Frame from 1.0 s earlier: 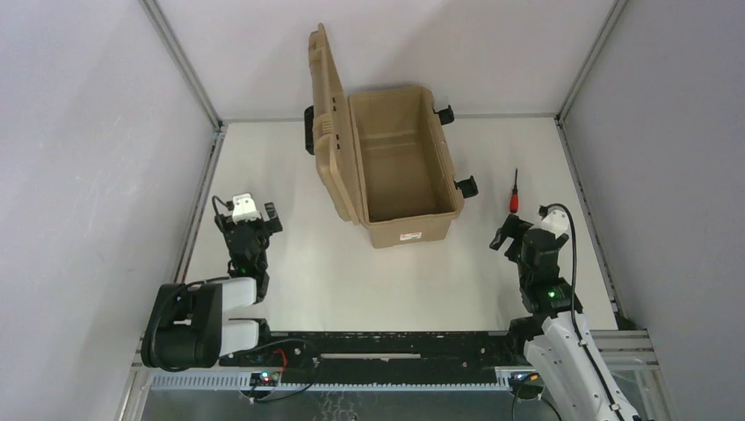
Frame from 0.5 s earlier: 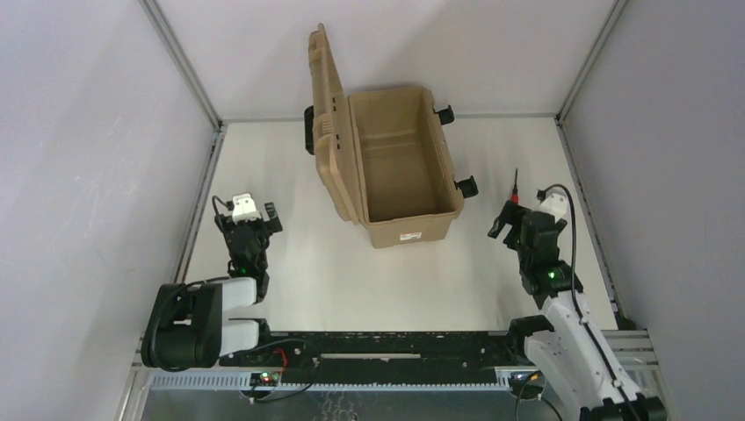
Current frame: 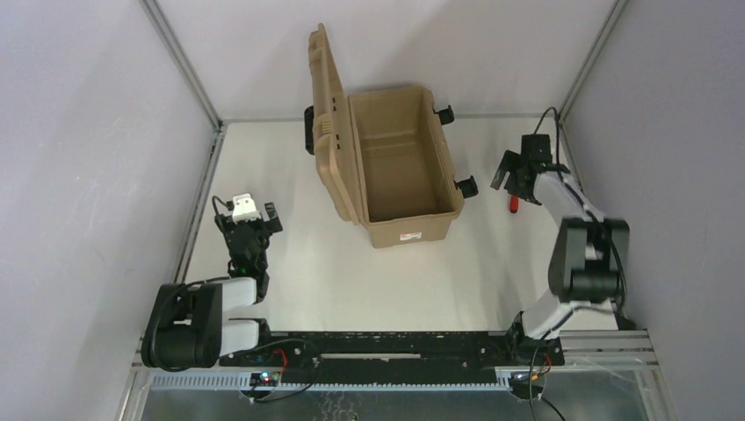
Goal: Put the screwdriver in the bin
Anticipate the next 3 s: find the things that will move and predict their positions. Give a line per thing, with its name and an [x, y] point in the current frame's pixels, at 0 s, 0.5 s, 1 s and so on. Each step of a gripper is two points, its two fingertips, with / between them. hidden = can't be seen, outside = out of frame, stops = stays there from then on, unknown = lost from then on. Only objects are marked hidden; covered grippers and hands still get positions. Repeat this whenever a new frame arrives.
red-handled screwdriver: [514, 192] [512, 191] [533, 135] [451, 107] [397, 156] [398, 172] [398, 178]
right gripper: [495, 187]/[514, 194] [507, 196]/[516, 200] [527, 146]/[536, 148] [449, 120]/[457, 121] [394, 162]/[403, 161] [391, 151]/[412, 149] [457, 130]/[483, 132]

